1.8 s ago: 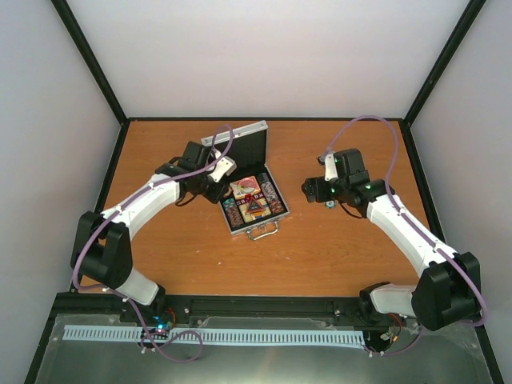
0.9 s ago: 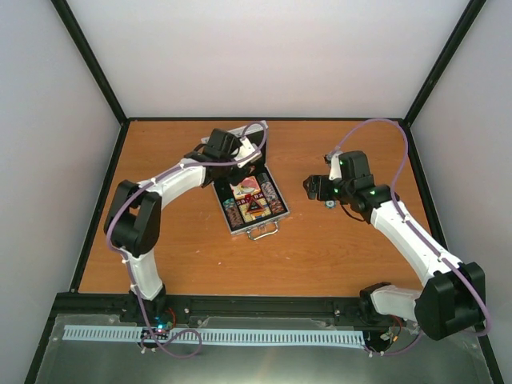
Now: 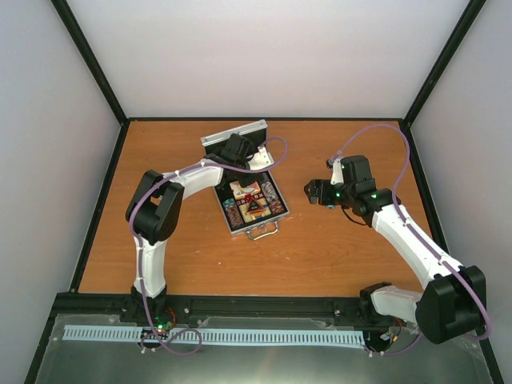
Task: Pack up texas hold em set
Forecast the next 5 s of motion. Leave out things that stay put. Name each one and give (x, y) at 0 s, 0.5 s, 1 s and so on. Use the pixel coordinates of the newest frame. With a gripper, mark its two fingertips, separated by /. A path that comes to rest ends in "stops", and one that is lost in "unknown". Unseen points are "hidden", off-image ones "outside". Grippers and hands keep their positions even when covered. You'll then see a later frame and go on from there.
robot's left gripper: (257, 171)/(257, 172) (262, 174)/(262, 175) (259, 172)/(261, 177) (255, 166)/(262, 178) (244, 164)/(257, 178) (235, 171)/(252, 180) (234, 169)/(252, 176) (237, 169)/(254, 176) (244, 172)/(260, 179) (250, 174)/(263, 179) (269, 183)/(278, 185)
robot's right gripper: (306, 188)/(328, 189) (304, 189)/(326, 190) (302, 191)/(324, 192) (311, 189)/(335, 190) (317, 201)/(339, 203) (324, 204)/(341, 206) (323, 205)/(339, 206) (325, 204)/(337, 205) (324, 204)/(336, 204) (315, 202)/(326, 202) (295, 206)/(306, 204)

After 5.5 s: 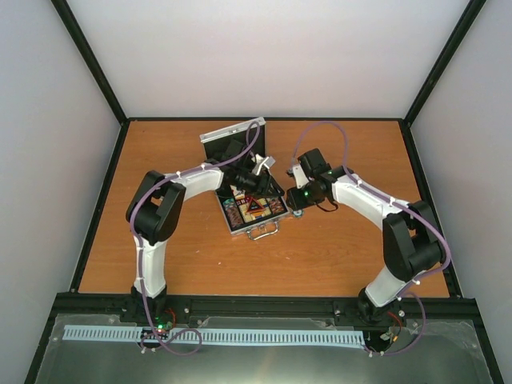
robot's right gripper: (287, 204)/(297, 201) (294, 206)/(305, 203) (294, 214)/(306, 210) (292, 218)/(305, 213) (292, 217)/(305, 211) (293, 216)/(303, 212) (294, 213)/(303, 210) (295, 209)/(306, 205) (292, 211)/(305, 206) stops

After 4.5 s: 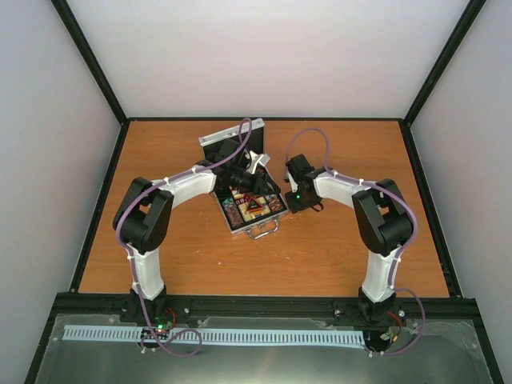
robot's left gripper: (273, 192)/(280, 192) (273, 191)/(280, 190) (275, 195)/(282, 193) (280, 197)/(286, 193) (282, 196)/(288, 192) (285, 197)/(288, 194) (287, 195)/(288, 195) (288, 195)/(288, 195) (279, 180)/(279, 180) (269, 167)/(269, 167) (262, 167)/(263, 168)
robot's right gripper: (291, 208)/(302, 204) (292, 208)/(301, 204) (291, 201)/(301, 197) (287, 202)/(297, 198) (282, 202)/(291, 198) (281, 201)/(290, 198) (281, 200)/(290, 197) (276, 202)/(295, 194) (285, 189)/(310, 180) (290, 190)/(316, 182) (291, 192)/(317, 184)

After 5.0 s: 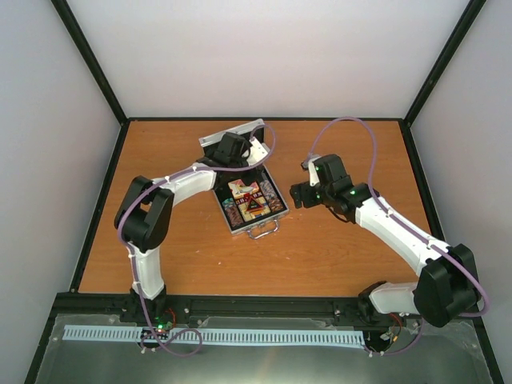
aluminum poker case: (246, 182) (246, 182) (246, 182) (246, 182) (246, 182) (246, 182) (247, 187) (250, 197) stops
robot's left gripper: (262, 168)/(263, 168) (262, 168)/(262, 168) (261, 168)/(262, 168) (259, 164)/(263, 169) (261, 154)/(271, 164) (231, 125)/(254, 137) (215, 146)/(233, 138) (246, 209)/(262, 202) (232, 219)/(250, 209) (224, 219)/(244, 209) (227, 224)/(244, 216)
robot's right gripper: (291, 192)/(317, 184) (291, 192)/(317, 185) (291, 193)/(316, 186) (291, 193)/(316, 186) (294, 191)/(321, 184) (300, 182)/(329, 177) (292, 186)/(320, 180) (286, 195)/(312, 188) (276, 210)/(293, 208) (271, 225)/(285, 225) (264, 224)/(275, 225)

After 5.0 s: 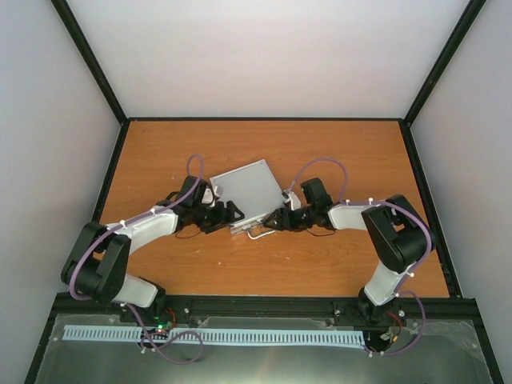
robot's left gripper: (227, 224)/(244, 216) (228, 224)/(245, 219) (203, 191)/(227, 187) (205, 154)/(226, 154) (224, 163)/(238, 167) (227, 169)/(239, 175) stops
robot's right gripper: (263, 225)/(275, 226) (260, 218)/(271, 221) (262, 221)/(275, 222) (259, 235)/(274, 232) (251, 230)/(266, 225) (249, 227)/(265, 226) (251, 224)/(266, 226) (251, 217)/(264, 221) (251, 213)/(264, 220) (255, 210)/(268, 218) (254, 230)/(271, 232)

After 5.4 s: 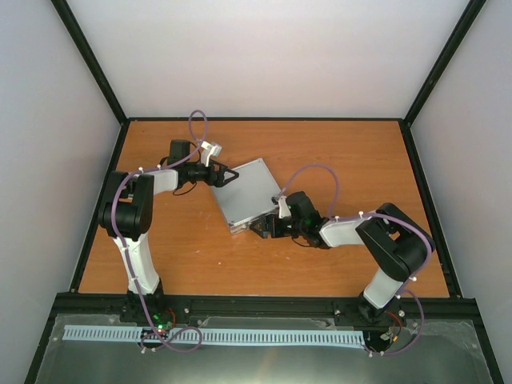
robot's right gripper: (251, 227)/(268, 225) (247, 227)/(264, 225) (248, 229)/(263, 233) (249, 222)/(263, 228) (252, 223)/(268, 224) (249, 224)/(264, 225) (250, 223)/(263, 227) (248, 220)/(260, 226) (251, 217)/(262, 224) stops

